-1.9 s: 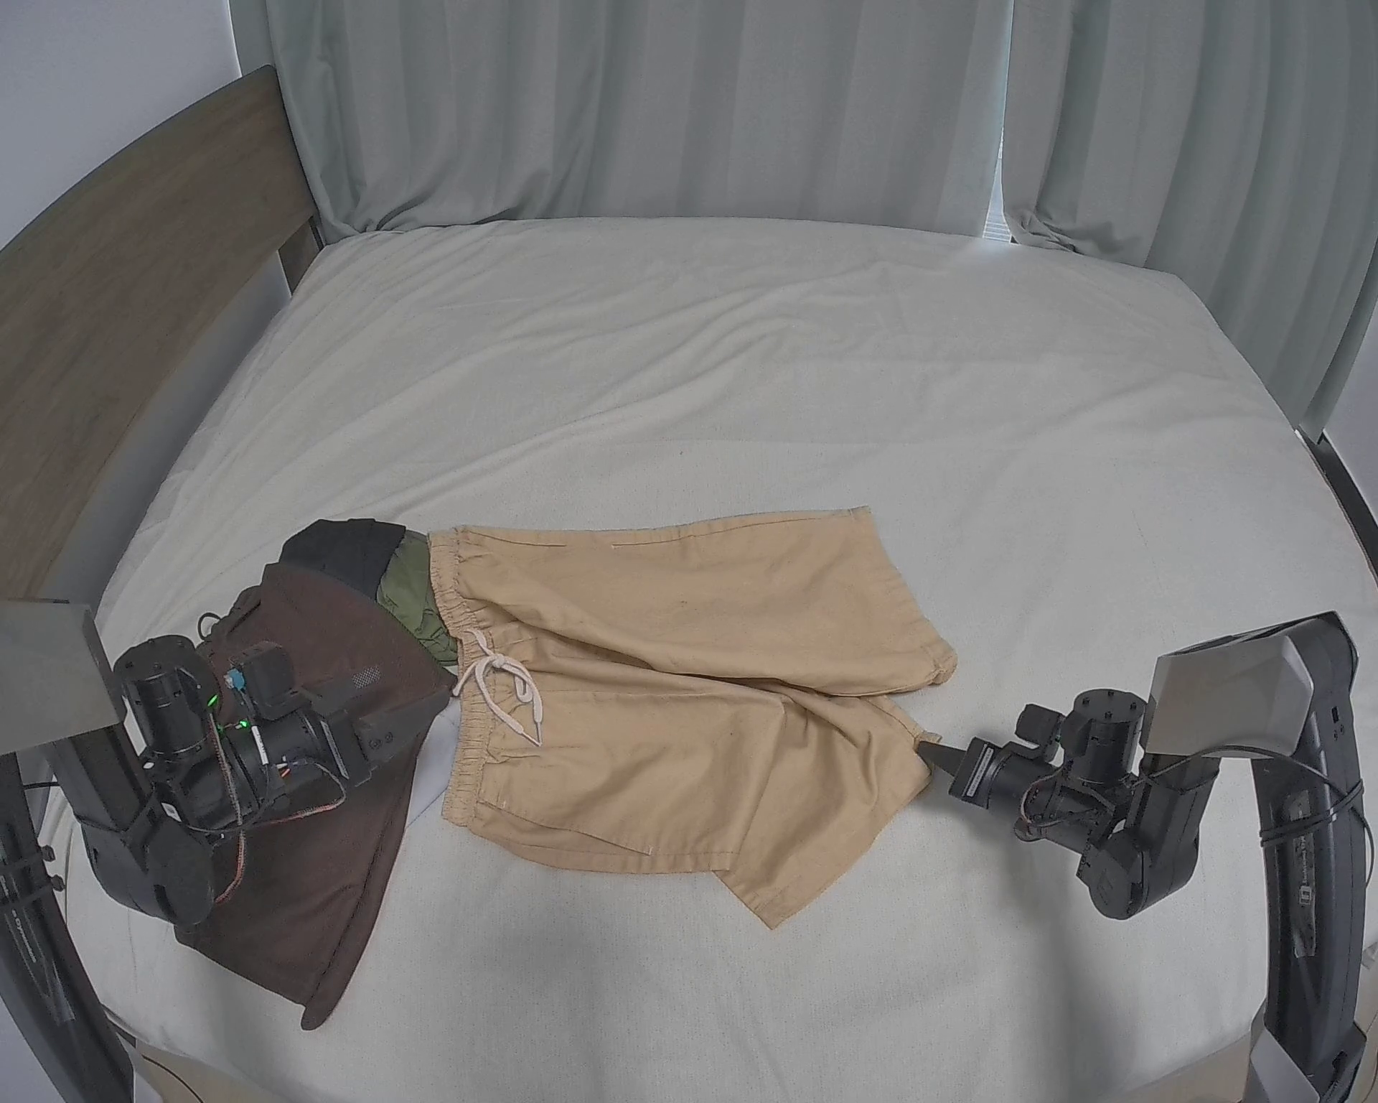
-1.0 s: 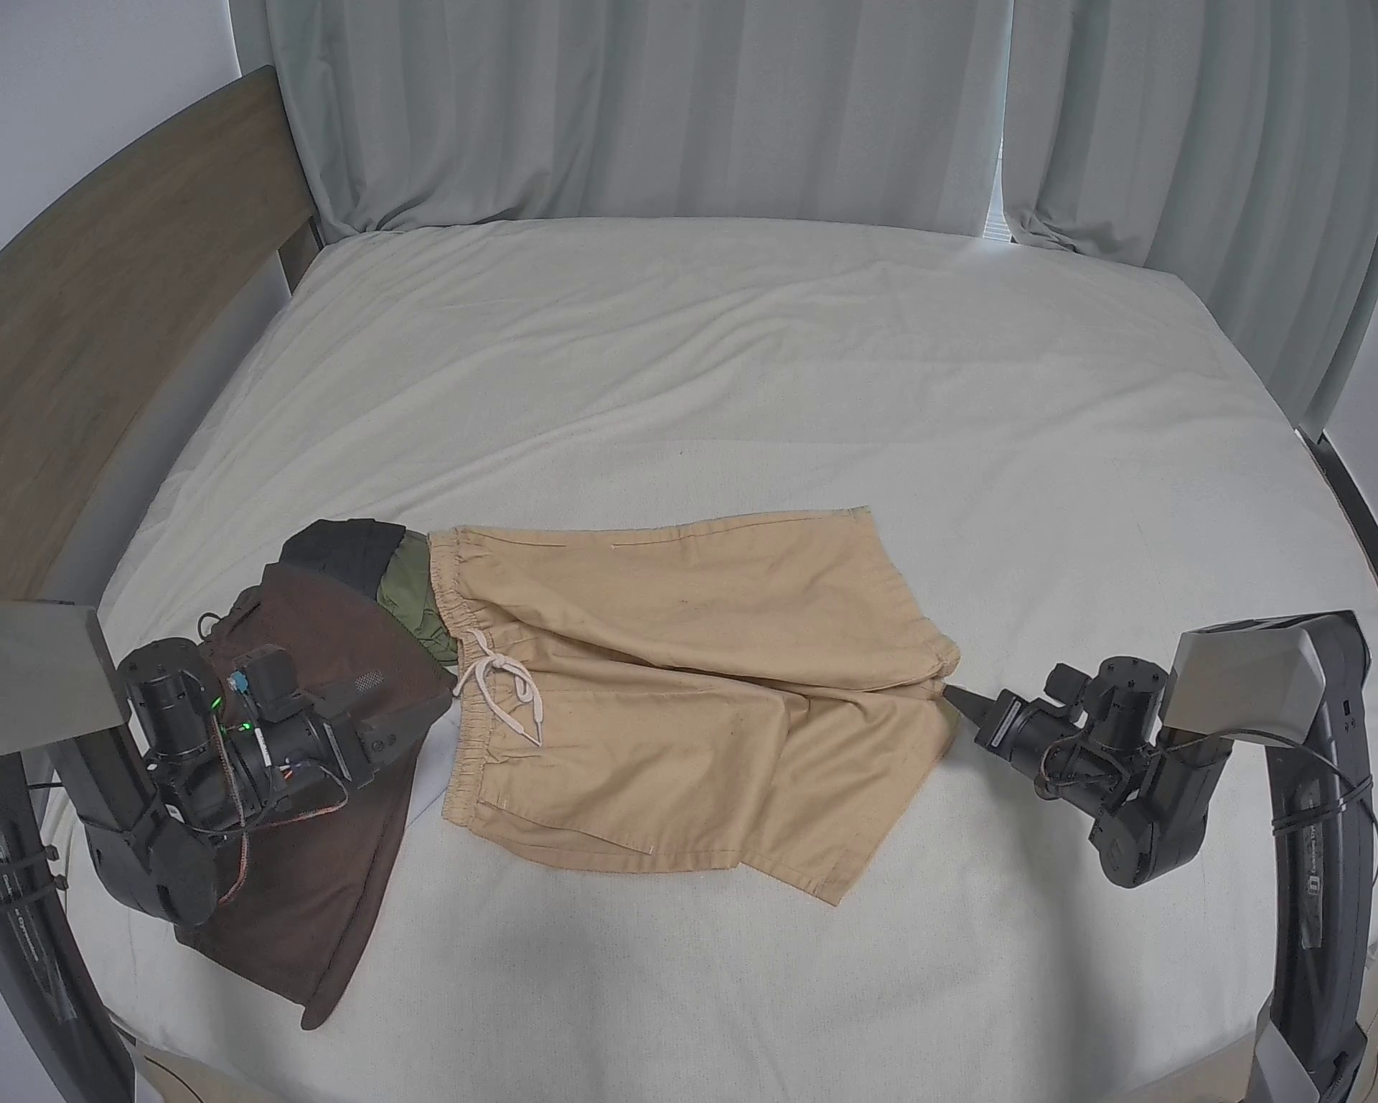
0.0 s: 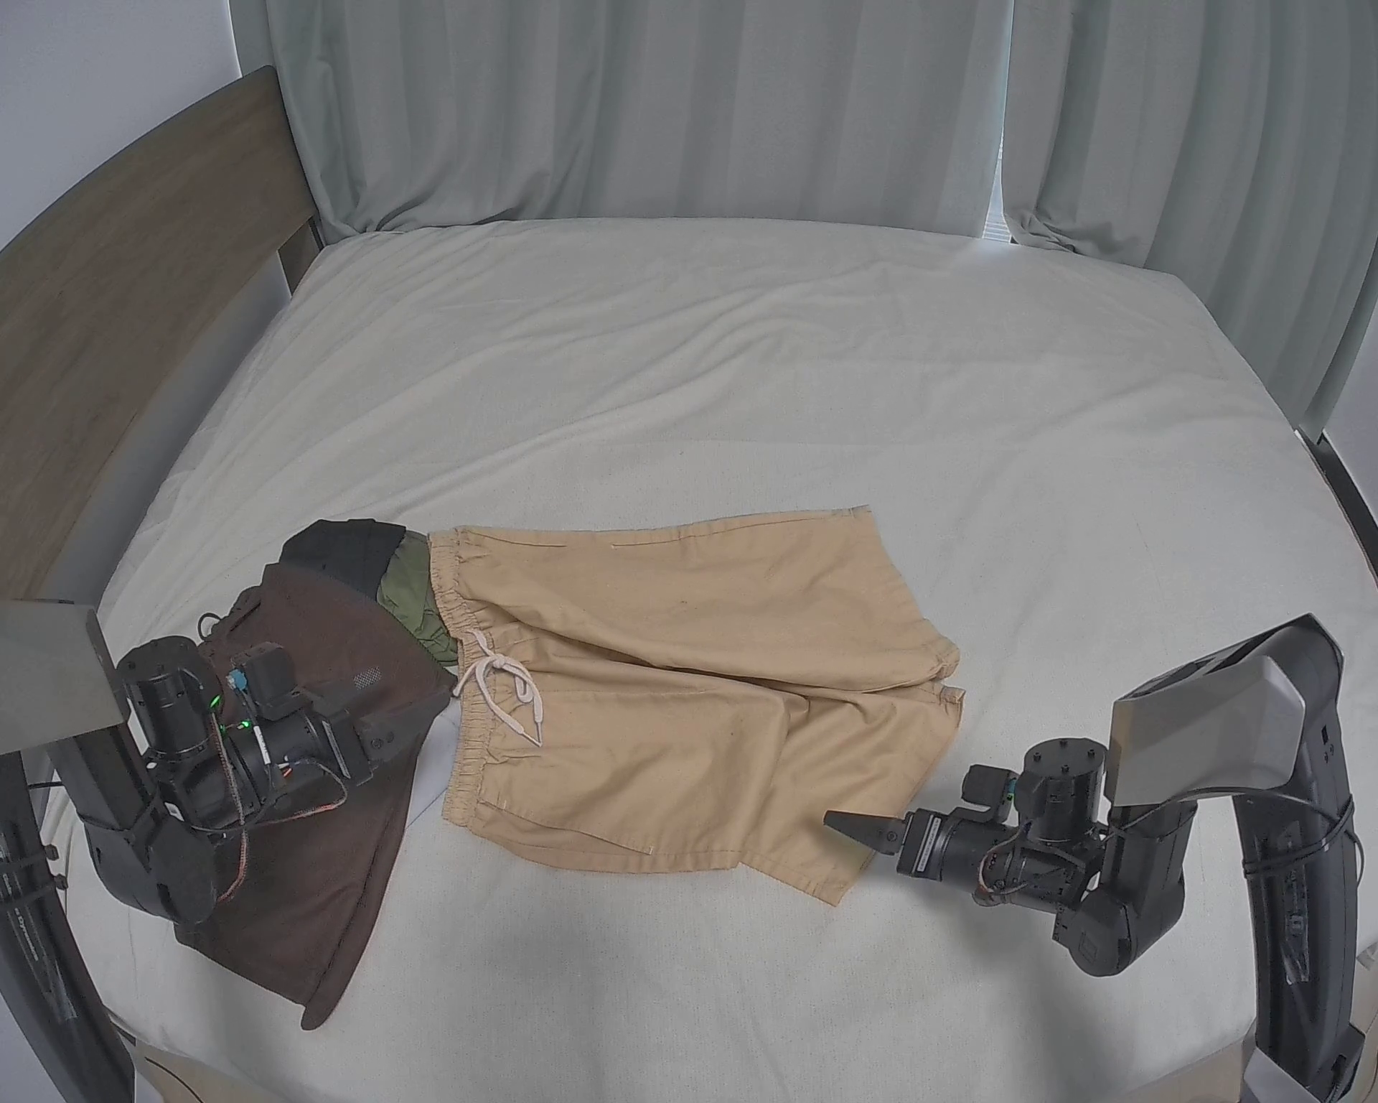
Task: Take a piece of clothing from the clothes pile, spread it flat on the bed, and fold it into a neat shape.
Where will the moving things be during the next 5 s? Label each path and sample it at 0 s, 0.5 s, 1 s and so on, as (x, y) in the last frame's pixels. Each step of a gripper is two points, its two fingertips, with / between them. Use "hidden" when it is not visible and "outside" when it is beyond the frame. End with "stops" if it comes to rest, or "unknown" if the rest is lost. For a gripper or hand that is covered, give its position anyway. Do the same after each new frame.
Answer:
robot's left gripper: (378, 670)/(441, 692) (376, 666)/(440, 688) (379, 671)/(442, 694) (384, 680)/(448, 703) (391, 695)/(452, 718) (406, 736)/(464, 755) (426, 782)/(485, 791) (445, 800)/(502, 803) (471, 804)/(490, 804) stops
robot's right gripper: (829, 818)/(887, 830) (811, 828)/(848, 842) (865, 843)/(868, 844) (933, 835)/(935, 836) (918, 818)/(956, 832) (924, 774)/(973, 791) (925, 765)/(973, 782) (924, 764)/(972, 781) (922, 763)/(970, 780) (917, 834)/(973, 831) (902, 873)/(959, 868)

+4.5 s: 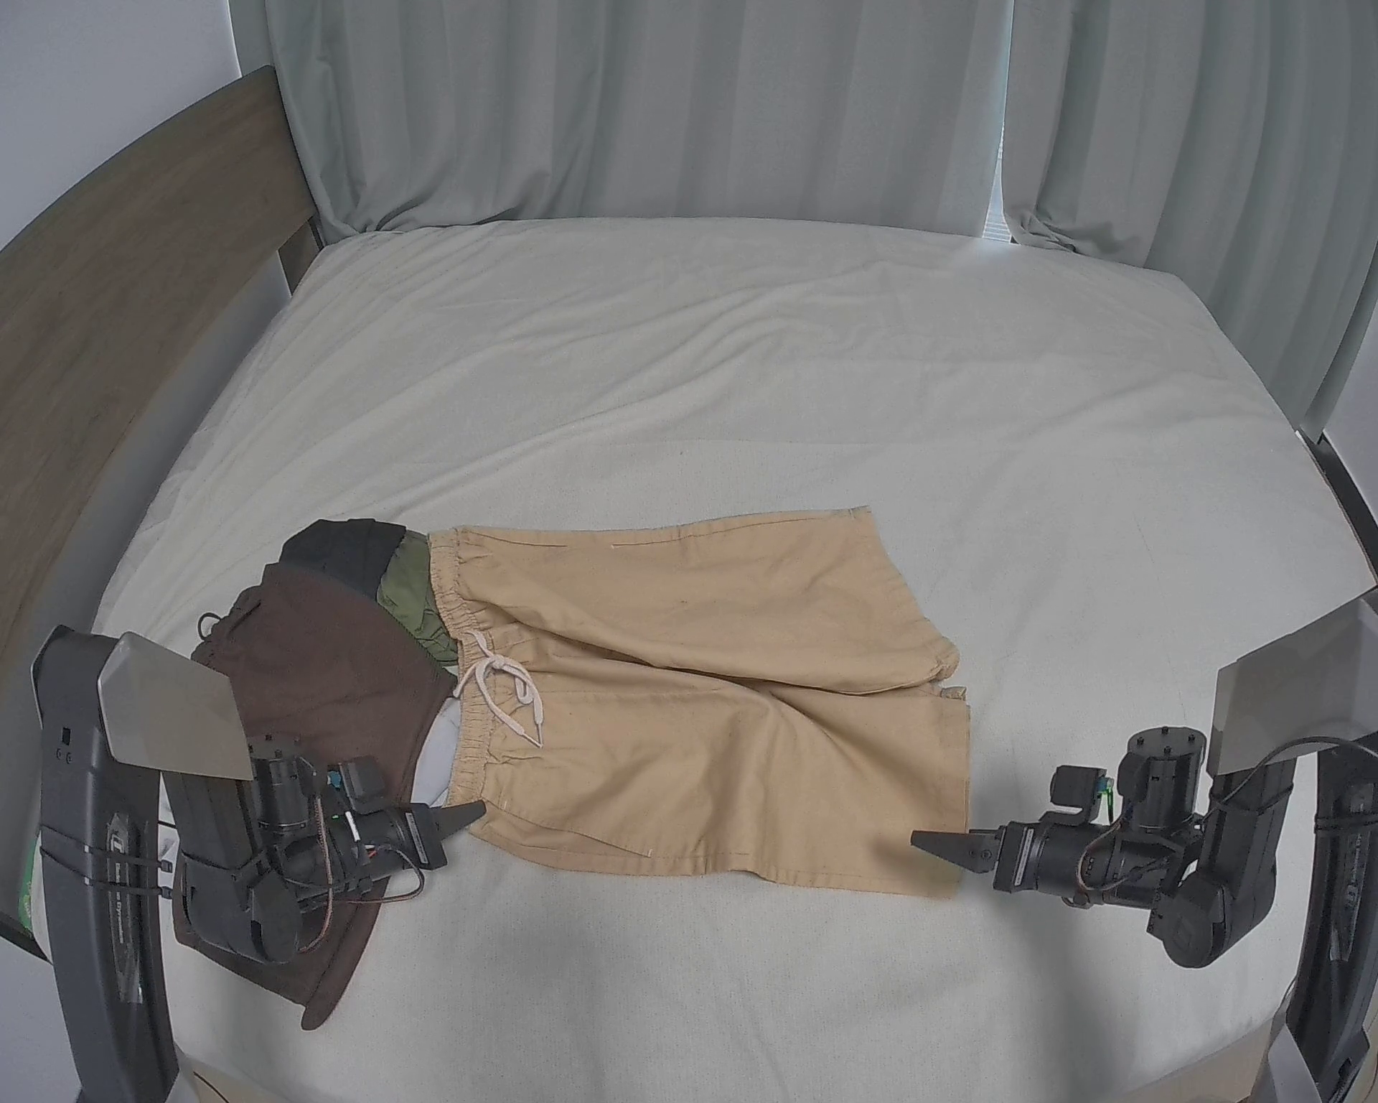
tan drawstring shorts: (702, 702) (702, 702) (700, 712) (699, 721) (697, 731) (696, 745) (694, 759) (691, 758) (685, 736) (679, 713) (673, 681)
robot's left gripper: (477, 805)/(482, 805) (476, 802)/(481, 802) (475, 800)/(479, 800) (468, 797)/(473, 798) (433, 852)/(437, 853) (426, 904)/(430, 906) (412, 914)/(416, 917) (410, 887)/(414, 890) (408, 813)/(412, 815) (416, 789)/(419, 790) (419, 738)/(423, 736)
robot's right gripper: (917, 834)/(973, 831) (902, 873)/(959, 868) (923, 875)/(927, 875) (933, 893)/(936, 893) (945, 911)/(948, 911) (957, 939)/(960, 938) (961, 941)/(964, 940) (966, 910)/(969, 908) (968, 834)/(971, 833) (972, 759)/(974, 758) (979, 698)/(982, 698)

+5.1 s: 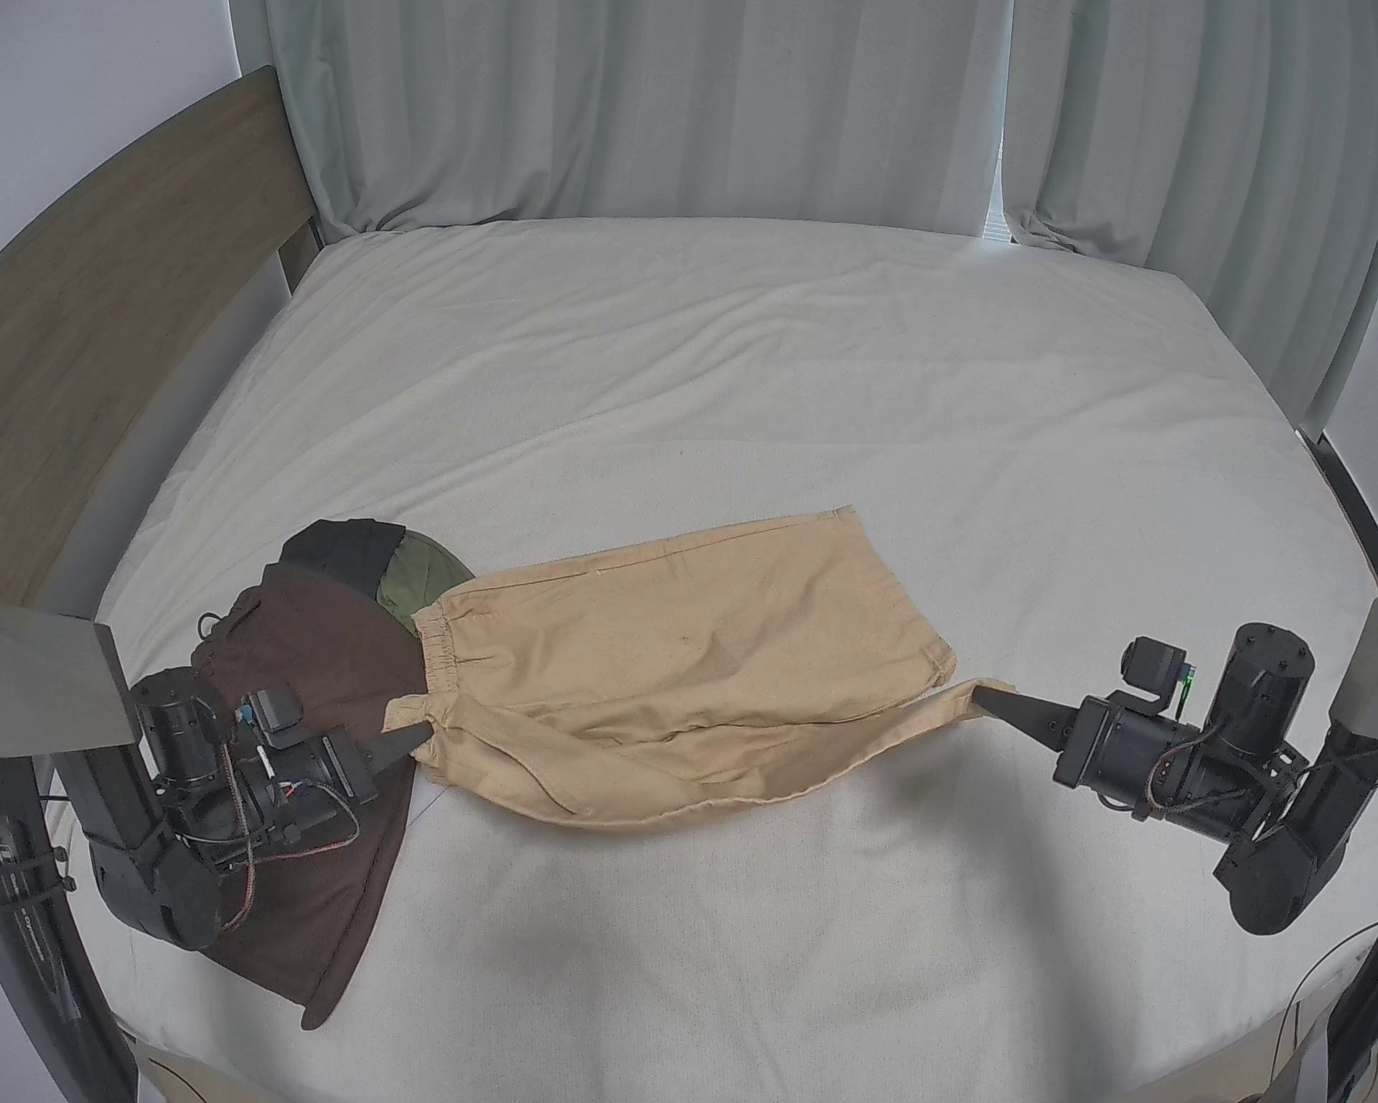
tan drawstring shorts: (672, 674) (691, 661) (695, 652) (698, 644) (703, 637) (702, 632) (695, 633) (690, 635) stops
robot's left gripper: (422, 725)/(426, 723) (417, 684)/(421, 682) (410, 664)/(413, 662) (407, 665)/(411, 662) (409, 661)/(413, 659) (409, 630)/(413, 627) (417, 627)/(421, 625) (422, 619)/(425, 616) (391, 623)/(426, 596) (362, 600)/(407, 563) (349, 565)/(390, 530)
robot's right gripper: (980, 684)/(983, 684) (978, 619)/(981, 619) (971, 566)/(973, 567) (962, 522)/(965, 524) (953, 488)/(955, 490) (929, 477)/(932, 479) (905, 477)/(908, 479) (898, 488)/(901, 490) (878, 466)/(910, 490) (873, 479)/(919, 513) (862, 521)/(910, 555)

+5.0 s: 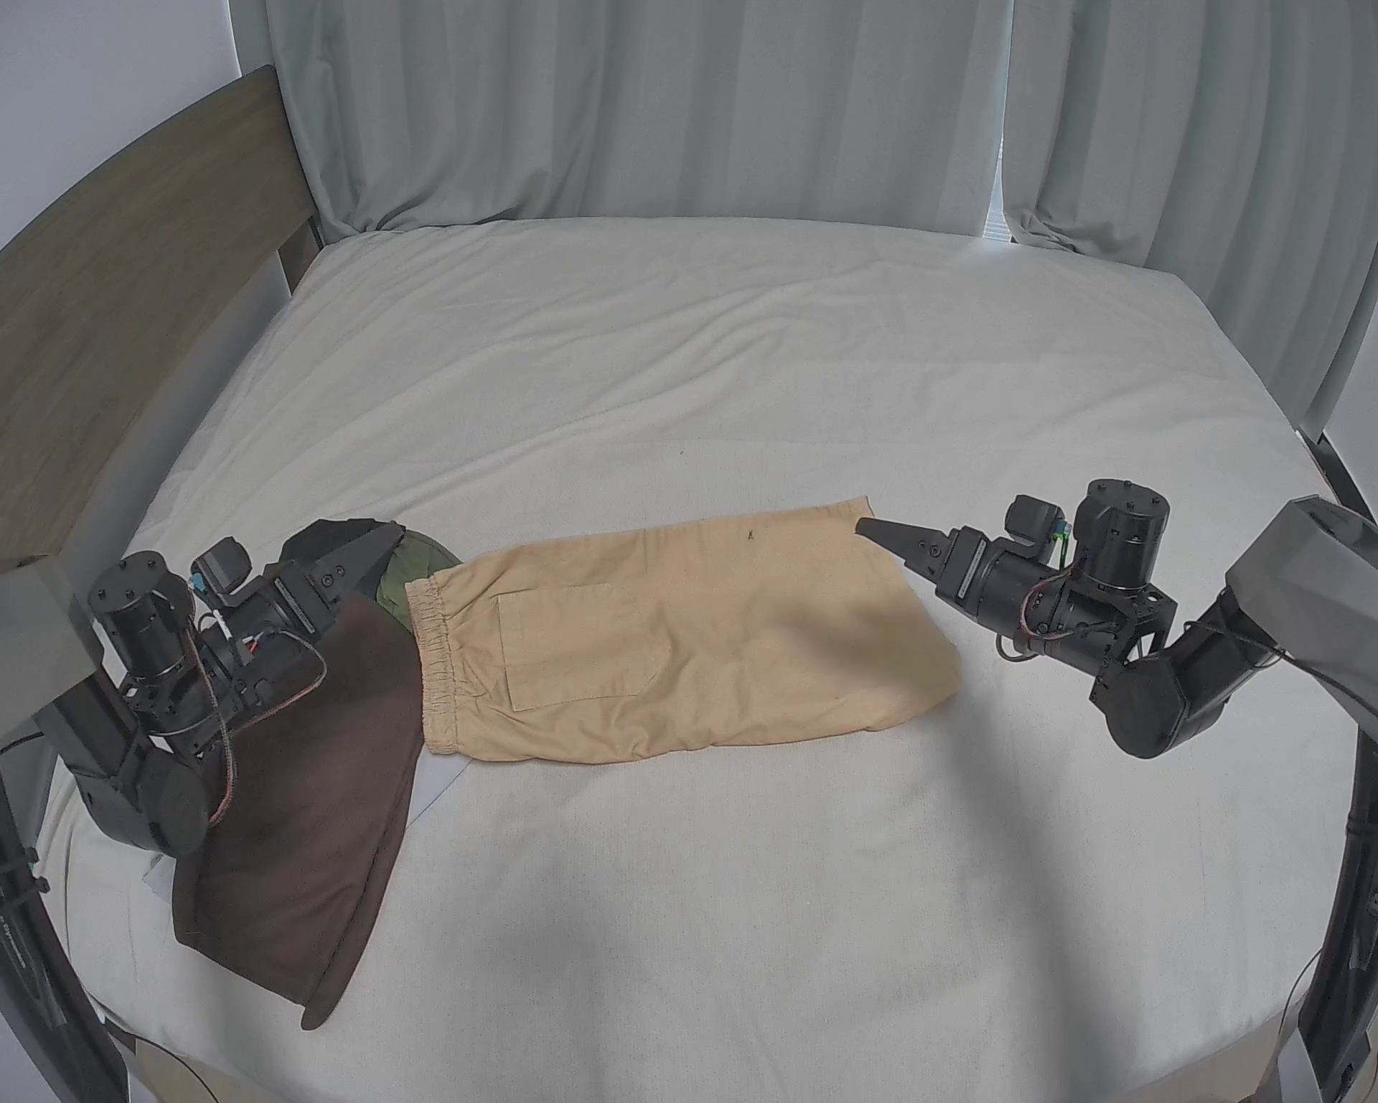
tan drawstring shorts: (680, 638) (680, 638) (680, 638) (680, 638) (680, 638) (680, 638) (680, 638) (680, 639) (684, 645) (698, 665) (725, 703)
robot's left gripper: (349, 565)/(390, 530) (339, 566)/(380, 546) (350, 571)/(410, 597) (378, 602)/(441, 678) (383, 616)/(445, 688) (383, 619)/(444, 687) stops
robot's right gripper: (862, 521)/(910, 555) (817, 545)/(875, 577) (806, 589)/(871, 619) (809, 662)/(875, 690) (823, 697)/(887, 726) (809, 700)/(871, 727) (772, 673)/(830, 700) (777, 688)/(811, 704) (794, 696)/(797, 697) (817, 721)/(821, 722) (852, 779)/(856, 780)

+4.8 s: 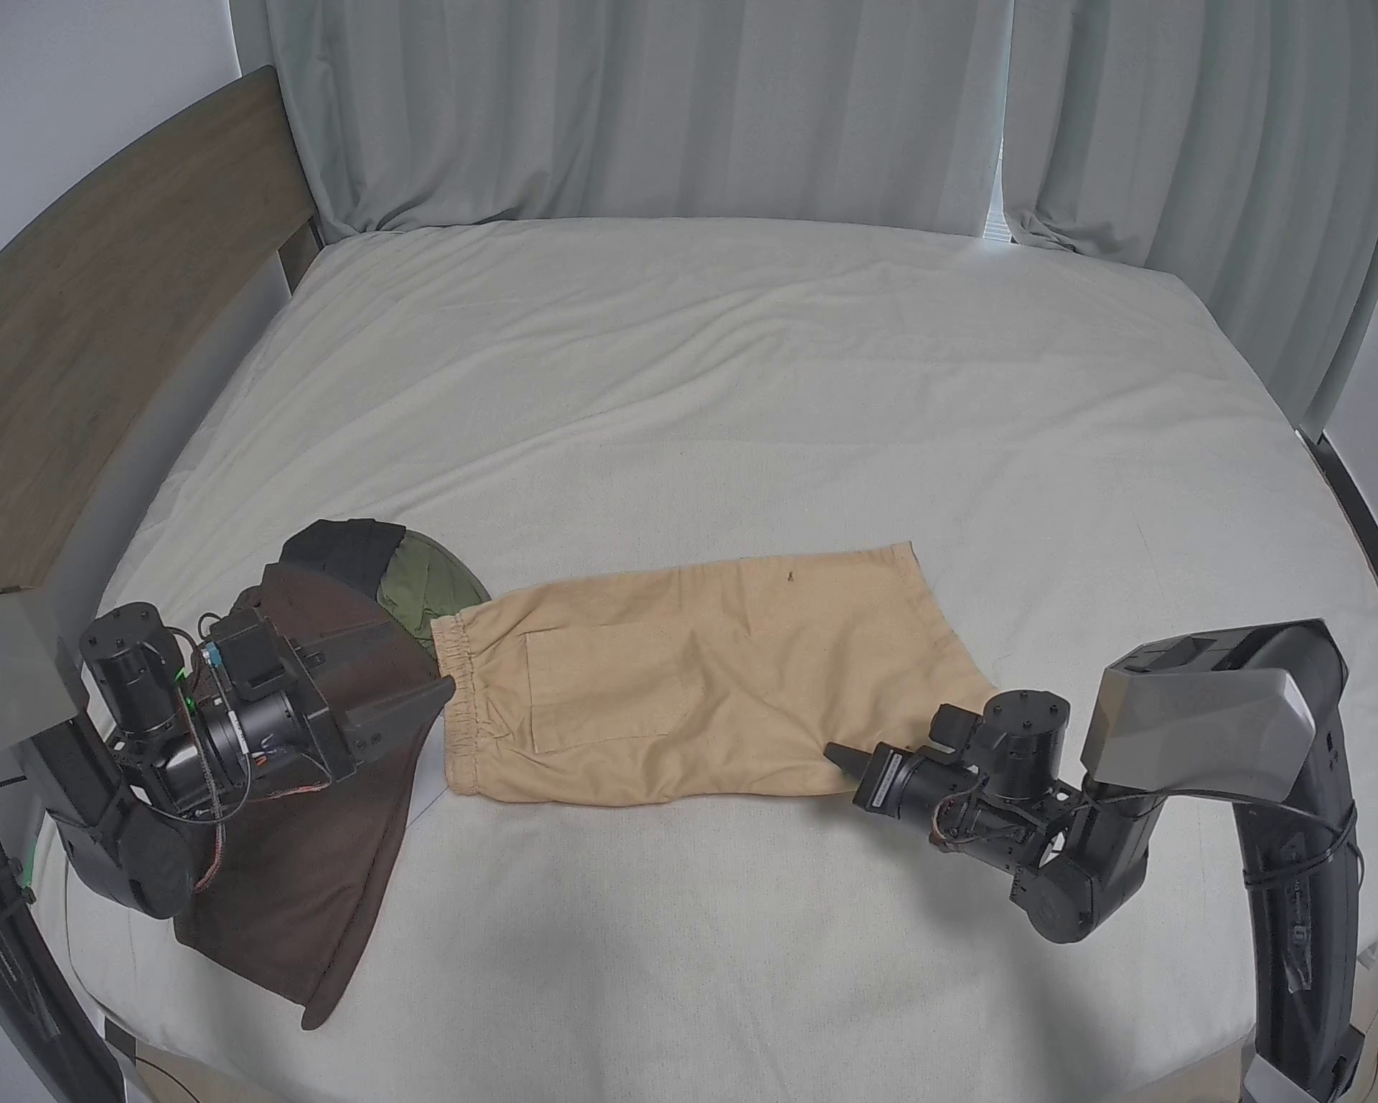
tan drawstring shorts: (713, 683) (743, 734) (768, 777) stops
robot's left gripper: (388, 624)/(445, 681) (391, 628)/(448, 682) (394, 626)/(450, 677) (395, 621)/(450, 671) (394, 618)/(449, 668) (396, 627)/(451, 677) (412, 663)/(465, 712) (432, 711)/(484, 750) (454, 760)/(505, 785) (465, 794)/(522, 811) (495, 819)/(553, 834)
robot's right gripper: (834, 746)/(838, 747) (877, 823)/(882, 824) (894, 863)/(899, 864) (848, 911)/(924, 907) (803, 970)/(883, 945) (810, 897)/(866, 861) (930, 757)/(960, 739) (951, 732)/(979, 720) (956, 727)/(984, 716) stops

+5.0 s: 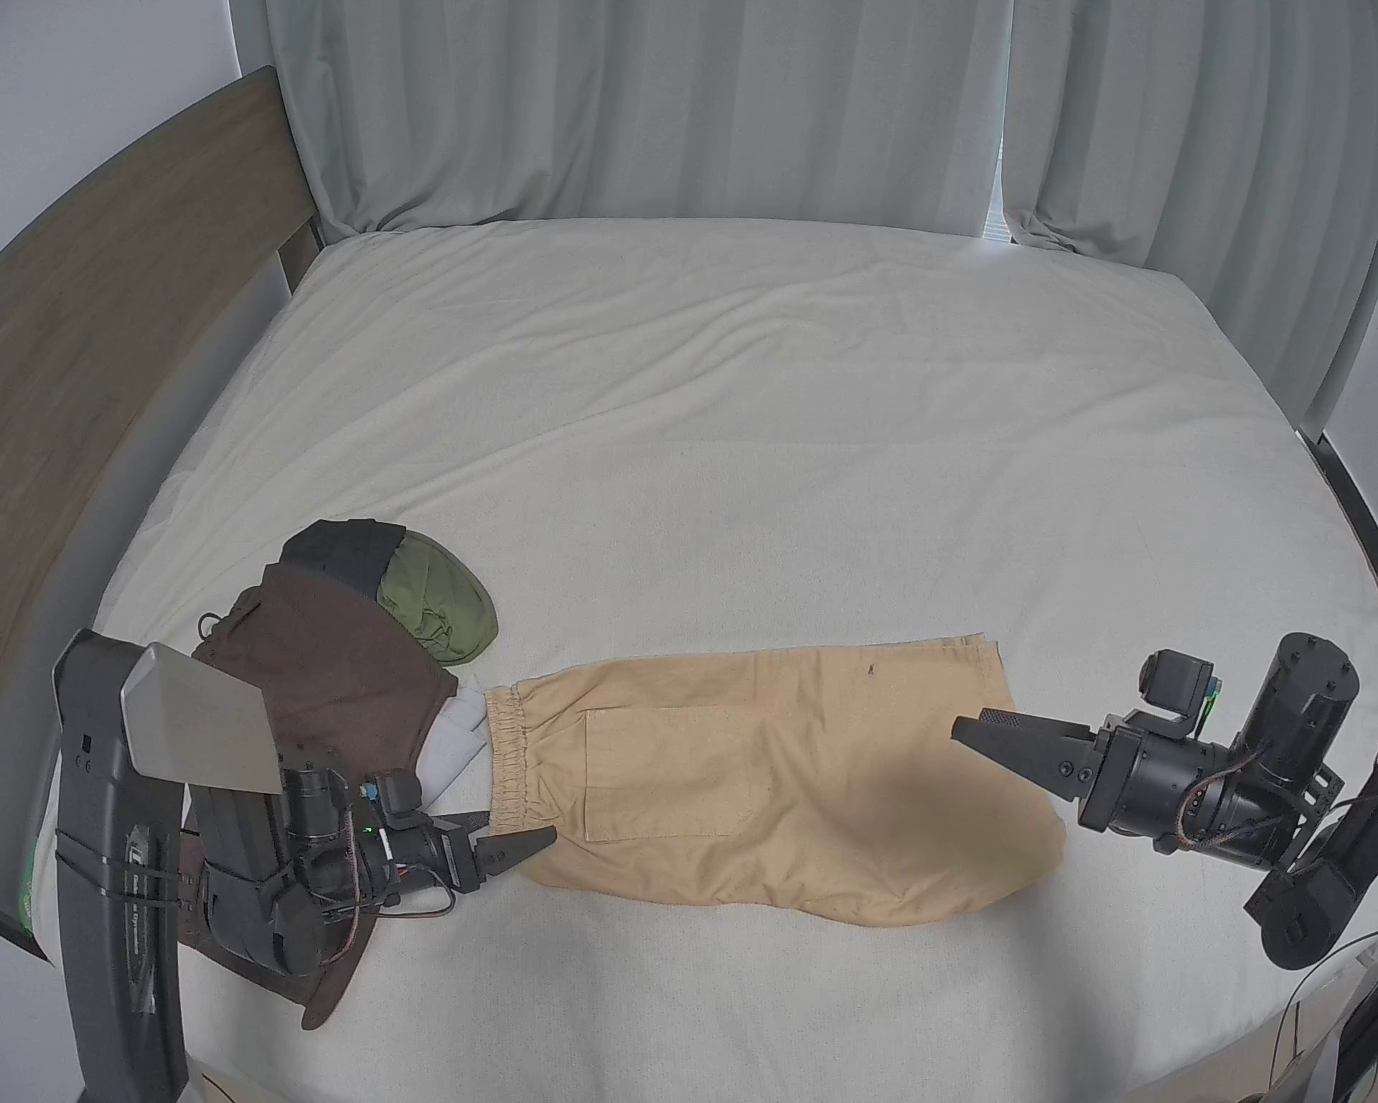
tan drawstring shorts: (775, 782) (775, 782) (775, 782) (777, 780) (774, 782) (757, 783) (729, 786) (694, 790) (671, 794) (662, 798) (675, 796)
robot's left gripper: (495, 819)/(553, 834) (531, 826)/(587, 825) (535, 802)/(587, 784) (550, 791)/(563, 787) (546, 798)/(553, 795) (524, 791)/(531, 789) (487, 783)/(494, 781) (454, 780)/(460, 778) (411, 772)/(417, 770) (415, 779)/(420, 777) (486, 751)/(493, 751)
robot's right gripper: (961, 720)/(987, 709) (956, 727)/(983, 714) (952, 733)/(980, 720) (951, 734)/(979, 722) (942, 750)/(973, 738) (922, 774)/(957, 762) (899, 808)/(938, 790) (885, 827)/(927, 808) (882, 832)/(924, 813) stops

